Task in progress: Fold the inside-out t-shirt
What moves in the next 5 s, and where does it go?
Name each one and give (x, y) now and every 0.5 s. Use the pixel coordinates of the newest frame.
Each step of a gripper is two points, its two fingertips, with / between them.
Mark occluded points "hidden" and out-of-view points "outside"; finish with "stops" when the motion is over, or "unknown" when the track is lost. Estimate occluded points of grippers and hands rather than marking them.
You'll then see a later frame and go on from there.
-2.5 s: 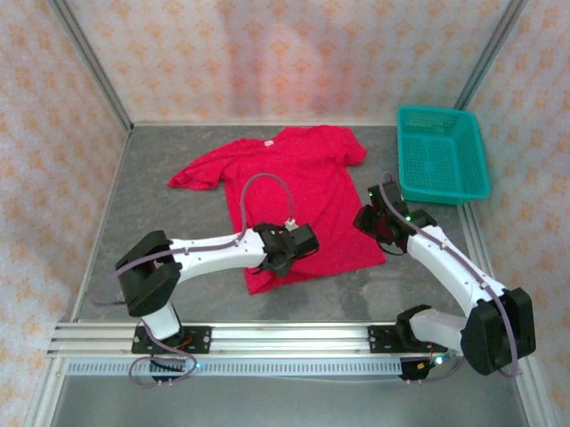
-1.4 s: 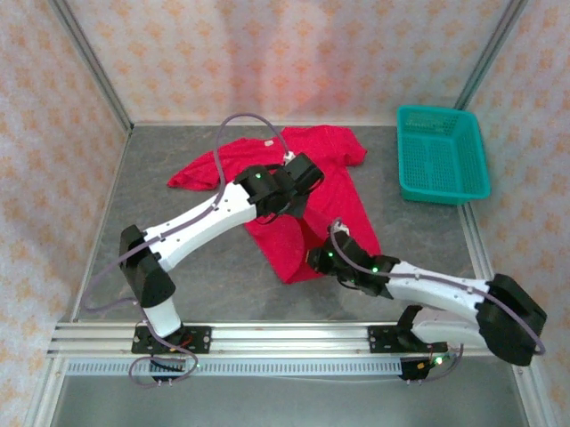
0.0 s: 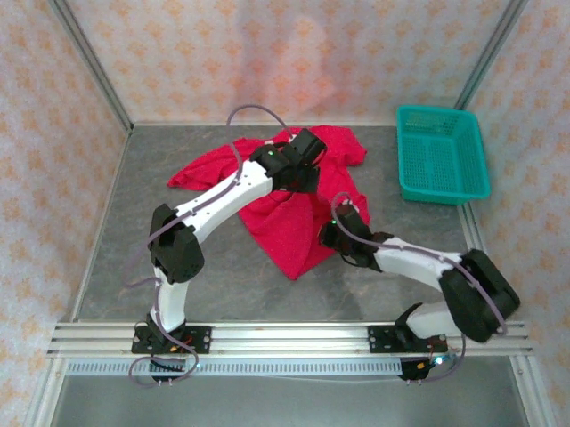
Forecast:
red t-shirt: (285, 187) (285, 177) (285, 167) (285, 174) (292, 189) (306, 196) (315, 201) (327, 208) (330, 212) (325, 201) (291, 146)
robot's left gripper: (305, 183)/(305, 183) (299, 167)/(299, 167) (311, 160)/(312, 160) (298, 141)/(299, 141) (247, 149)/(247, 148) (222, 191)/(222, 190) (205, 174)/(206, 173) (270, 184)/(289, 183) (331, 202)/(350, 208) (328, 186)/(328, 186) (258, 83)/(259, 83)
robot's right gripper: (323, 232)/(325, 233) (288, 194)/(290, 195) (265, 161)/(281, 170) (272, 179)/(273, 180) (296, 167)/(296, 167) (332, 149)/(332, 149) (382, 151)/(382, 151) (357, 173)/(357, 173) (364, 189)/(364, 189) (375, 195)/(375, 195) (393, 167)/(393, 167)

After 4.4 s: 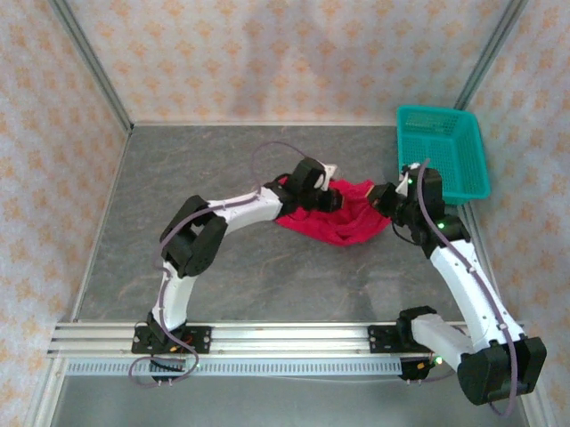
red t-shirt: (331, 212) (298, 157) (294, 170) (298, 199) (301, 223) (304, 221) (306, 219) (308, 217) (307, 216) (291, 214) (274, 211)
robot's left gripper: (341, 201)/(342, 201) (263, 84)/(263, 84) (250, 193)/(251, 193) (231, 200)/(249, 198) (232, 212)/(248, 209) (224, 218)/(240, 214) (231, 220)/(247, 216) (279, 211)/(304, 211) (301, 199)/(302, 199) (261, 131)/(262, 131) (259, 142)/(261, 141)
robot's right gripper: (370, 193)/(370, 193) (392, 170)/(392, 170) (375, 238)/(379, 241) (331, 207)/(345, 211) (303, 214)/(314, 216) (309, 187)/(310, 187) (316, 151)/(317, 151) (322, 171)/(322, 171) (331, 164)/(331, 164) (348, 160)/(348, 160) (332, 164)/(344, 170)

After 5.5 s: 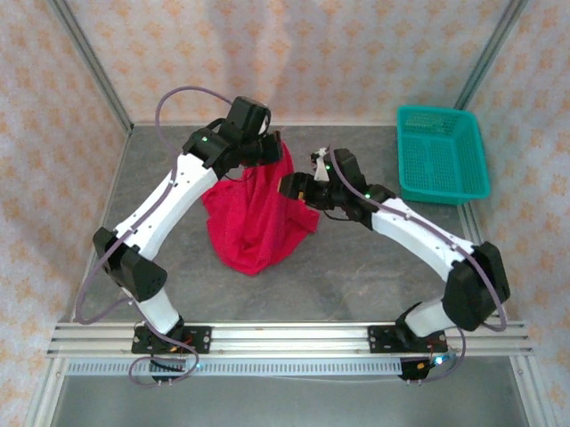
red t-shirt: (257, 209) (272, 212) (287, 215) (296, 216) (298, 215) (288, 213) (270, 209) (259, 206) (272, 203) (280, 203) (280, 209)
robot's left gripper: (276, 151)/(277, 150) (264, 152)/(265, 151) (321, 161)/(329, 159) (250, 190)/(270, 187) (271, 210)/(277, 209) (223, 165)/(224, 164) (234, 220)/(235, 220) (239, 211)/(239, 211) (228, 205)/(229, 204) (243, 188)/(244, 188) (270, 209)/(270, 209)
robot's right gripper: (280, 187)/(297, 194) (316, 179)/(316, 179) (354, 218)/(354, 218) (342, 195)/(357, 201) (310, 197)/(317, 199) (347, 171)/(347, 171) (359, 222)/(359, 223) (288, 206)/(307, 208) (285, 210)/(286, 210) (358, 189)/(358, 189) (353, 207)/(367, 212)

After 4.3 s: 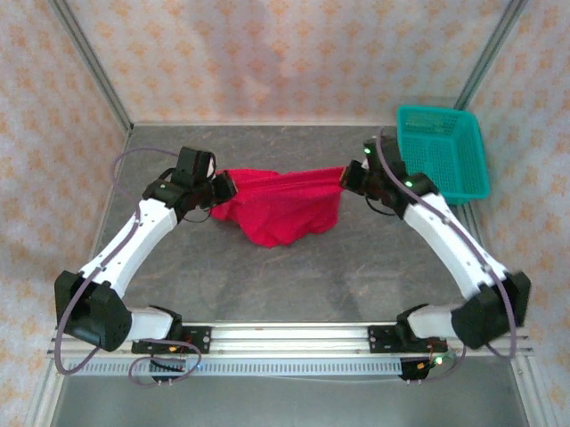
robot's left gripper: (231, 190)/(231, 190) (266, 200)/(266, 200) (268, 209)/(269, 208) (266, 210)/(266, 210) (264, 207)/(264, 207) (262, 193)/(281, 197) (296, 209)/(307, 227) (306, 201)/(313, 215) (306, 199)/(312, 213) (305, 199)/(312, 214) (304, 202)/(305, 204)
robot's right gripper: (348, 176)/(348, 176) (358, 202)/(365, 205) (329, 209)/(333, 210) (308, 192)/(308, 192) (321, 165)/(322, 165) (329, 189)/(339, 191) (354, 199)/(364, 202) stops

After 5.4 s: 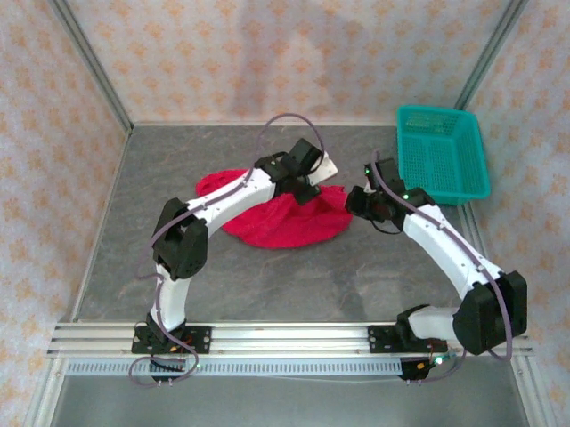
red t-shirt: (277, 208) (278, 208) (279, 207) (280, 207) (280, 207) (294, 204) (291, 212) (292, 211) (293, 212) stops
robot's left gripper: (309, 186)/(310, 187) (305, 173)/(306, 173) (298, 170)/(298, 171) (300, 171)/(301, 172) (298, 173)/(299, 173) (302, 168)/(302, 168) (303, 181)/(303, 181) (304, 177)/(305, 177) (306, 177)/(307, 177) (304, 184)/(306, 184) (298, 185)/(311, 191)
robot's right gripper: (349, 204)/(354, 205) (318, 194)/(320, 195) (331, 199)/(337, 203) (312, 189)/(324, 197) (311, 197)/(311, 197) (329, 178)/(329, 178) (333, 202)/(334, 202) (328, 196)/(340, 200) (326, 193)/(326, 193) (345, 164)/(345, 164) (362, 198)/(362, 198)

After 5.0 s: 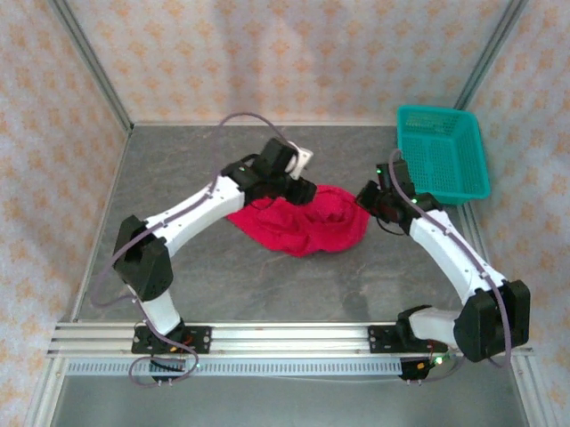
robot's left gripper: (299, 186)/(312, 192) (311, 208)/(327, 220) (328, 202)/(328, 203) (326, 189)/(326, 189) (324, 185)/(325, 185) (326, 181)/(327, 181) (326, 182)/(327, 182) (324, 178)/(325, 178) (317, 185)/(321, 184) (284, 185)/(298, 188) (305, 208)/(327, 211)
robot's right gripper: (363, 198)/(363, 198) (371, 199)/(373, 201) (352, 214)/(360, 220) (340, 217)/(340, 217) (345, 212)/(350, 216) (336, 198)/(342, 204) (325, 194)/(332, 202) (324, 189)/(324, 189) (342, 171)/(342, 171) (344, 191)/(348, 194) (368, 195)/(380, 205)

